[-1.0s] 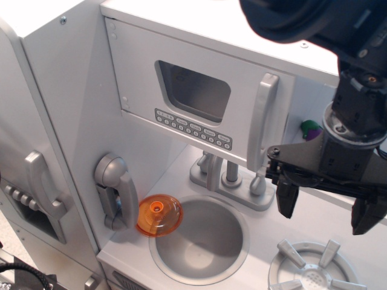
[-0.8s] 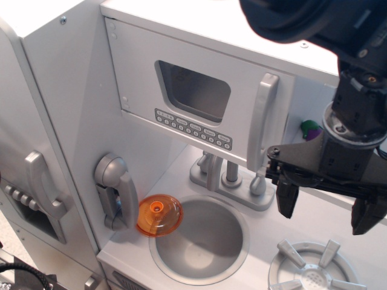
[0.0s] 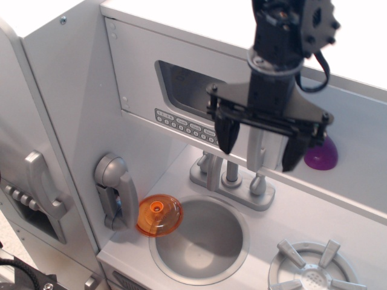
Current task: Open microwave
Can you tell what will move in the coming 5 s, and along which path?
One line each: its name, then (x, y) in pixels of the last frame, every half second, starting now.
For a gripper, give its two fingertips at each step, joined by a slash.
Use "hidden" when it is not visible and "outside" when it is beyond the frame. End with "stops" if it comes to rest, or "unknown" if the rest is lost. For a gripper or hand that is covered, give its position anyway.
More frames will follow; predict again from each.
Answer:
white microwave door: (197, 95) (197, 95) (197, 95) (196, 96) (193, 100) (187, 109) (186, 111) (186, 111) (186, 111) (174, 120) (137, 134)
black robot gripper: (227, 153)/(286, 171) (227, 125)/(284, 143) (239, 115)/(284, 130) (243, 118)/(273, 127) (230, 132)/(257, 141) (192, 161)/(235, 180) (258, 196)/(326, 226) (301, 177)/(370, 206) (288, 127)/(354, 149) (233, 126)/(289, 147) (164, 127)/(217, 150)

